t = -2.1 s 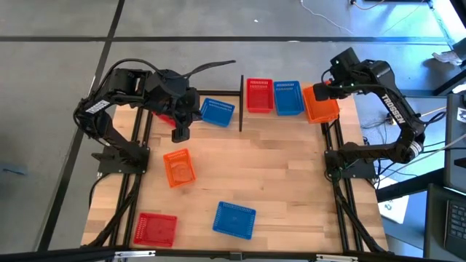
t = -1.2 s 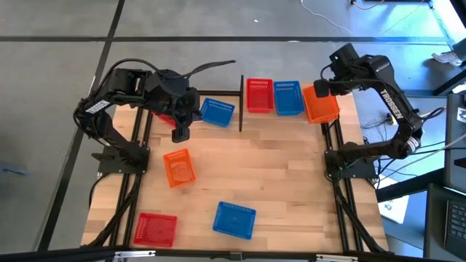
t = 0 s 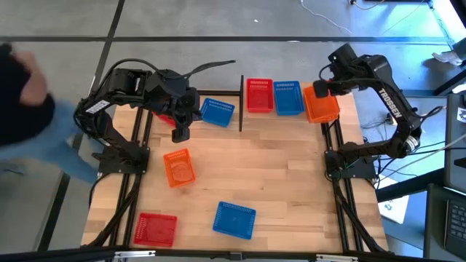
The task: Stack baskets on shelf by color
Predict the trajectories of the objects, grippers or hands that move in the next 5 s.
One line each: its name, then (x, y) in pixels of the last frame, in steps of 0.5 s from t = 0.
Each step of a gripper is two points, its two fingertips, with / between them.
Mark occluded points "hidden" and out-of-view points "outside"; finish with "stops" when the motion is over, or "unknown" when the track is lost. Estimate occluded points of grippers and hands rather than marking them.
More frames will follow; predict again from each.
robot's left gripper: (202, 116)/(202, 119) (202, 116)/(202, 119) (202, 116)/(202, 119) (202, 116)/(202, 119) (202, 116)/(202, 119) (201, 116)/(201, 119) (201, 116)/(201, 119) (194, 127)/(195, 130) (183, 160)/(183, 163) (172, 178)/(172, 181) (167, 188)/(166, 191)
robot's right gripper: (330, 92)/(330, 92) (334, 96)/(334, 96) (324, 100)/(324, 100) (317, 138)/(317, 138) (311, 132)/(311, 132) (313, 125)/(313, 125) (315, 120)/(315, 120) (302, 128)/(302, 128) (289, 163)/(289, 163) (267, 195)/(267, 195) (259, 201)/(259, 198)

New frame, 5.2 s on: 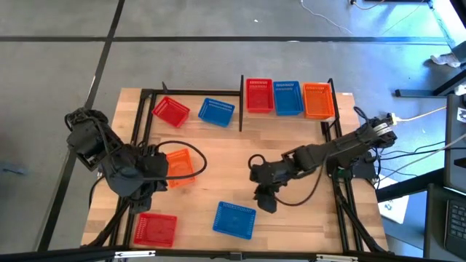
blue plastic basket: (234, 220) (234, 220) (234, 220) (236, 207) (239, 186) (249, 152) (270, 98) (289, 72) (292, 80) (287, 84) (287, 88)
robot's left gripper: (167, 188)/(166, 191) (167, 187)/(166, 191) (167, 187)/(166, 191) (167, 187)/(166, 191) (171, 182)/(171, 185) (175, 176)/(174, 180) (189, 141)/(189, 145) (193, 114)/(194, 117) (196, 110)/(197, 113) stops
robot's right gripper: (254, 200)/(255, 195) (245, 206)/(245, 200) (243, 208)/(244, 203) (242, 208)/(242, 207) (242, 192)/(242, 192) (252, 146)/(252, 146) (286, 90)/(286, 90) (305, 75)/(305, 75) (306, 87)/(306, 87) (302, 90)/(302, 90) (298, 93)/(300, 93)

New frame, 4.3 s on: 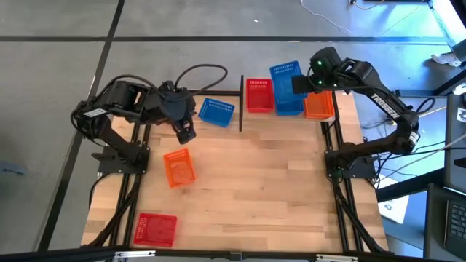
blue plastic basket: (287, 82) (287, 86) (287, 90) (288, 97) stops
robot's left gripper: (196, 110)/(197, 113) (196, 110)/(197, 113) (196, 110)/(197, 113) (196, 114)/(197, 117) (193, 119)/(194, 122) (188, 149)/(189, 152) (187, 143)/(189, 145) (179, 119)/(181, 121) (174, 112)/(177, 114) (183, 107)/(186, 109) (183, 117)/(186, 119)
robot's right gripper: (301, 86)/(302, 86) (301, 92)/(301, 92) (297, 93)/(301, 93) (300, 92)/(303, 92) (293, 93)/(295, 92) (287, 126)/(287, 122) (286, 138)/(286, 134) (286, 138)/(285, 134) (285, 135)/(285, 130) stops

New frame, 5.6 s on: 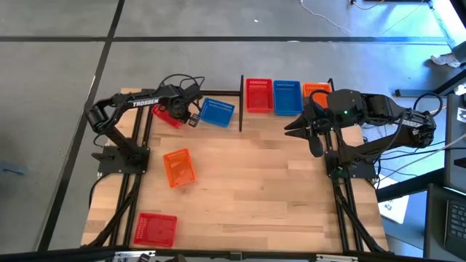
red plastic basket: (170, 112) (170, 112) (171, 116) (198, 88) (223, 67) (241, 75) (258, 83) (255, 86) (256, 90) stops
robot's left gripper: (181, 118)/(184, 120) (183, 117)/(186, 119) (185, 122)/(185, 122) (192, 91)/(192, 91) (232, 87)/(232, 87) (259, 99)/(259, 99) (259, 102)/(259, 102) (255, 103)/(255, 103) (253, 100)/(254, 102) (256, 97)/(256, 100) (257, 89)/(257, 92)
robot's right gripper: (285, 134)/(285, 130) (285, 134)/(285, 130) (285, 134)/(285, 130) (289, 126)/(289, 122) (302, 111)/(303, 107) stops

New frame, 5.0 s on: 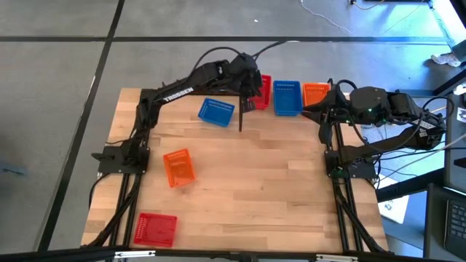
robot's left gripper: (257, 89)/(257, 92) (254, 95)/(255, 98) (253, 99)/(254, 101) (254, 102)/(254, 105) (247, 102)/(248, 105) (215, 119)/(216, 121) (203, 141)/(204, 144) (190, 171)/(191, 174) (184, 166)/(186, 167) (189, 169)/(191, 170) (191, 169)/(193, 170)
robot's right gripper: (301, 114)/(302, 109) (301, 115)/(302, 111) (301, 115)/(302, 111) (301, 116)/(302, 111) (301, 116)/(302, 112) (288, 126)/(288, 121) (264, 134)/(263, 129) (262, 146)/(260, 141) stops

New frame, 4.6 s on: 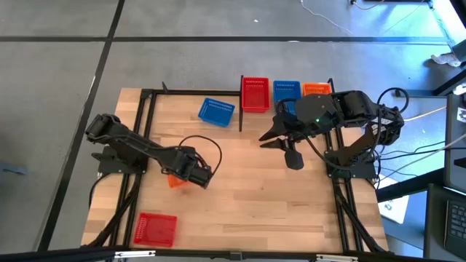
orange plastic basket: (179, 167) (179, 167) (180, 167) (181, 167) (181, 165) (188, 164) (196, 159) (207, 139) (210, 138) (214, 161) (220, 168)
robot's left gripper: (188, 169)/(191, 170) (191, 169)/(193, 169) (192, 168)/(194, 168) (193, 168)/(195, 168) (192, 171)/(194, 172) (193, 174)/(193, 174) (190, 174)/(190, 174) (201, 152)/(201, 152) (201, 147)/(201, 147) (201, 170)/(201, 170) (207, 177)/(207, 177)
robot's right gripper: (261, 147)/(260, 141) (261, 147)/(260, 141) (261, 147)/(260, 141) (261, 147)/(260, 142) (261, 147)/(260, 142) (263, 149)/(262, 144) (270, 153)/(268, 148) (261, 157)/(259, 152) (260, 139)/(259, 134) (250, 143)/(248, 138) (248, 162)/(245, 157)

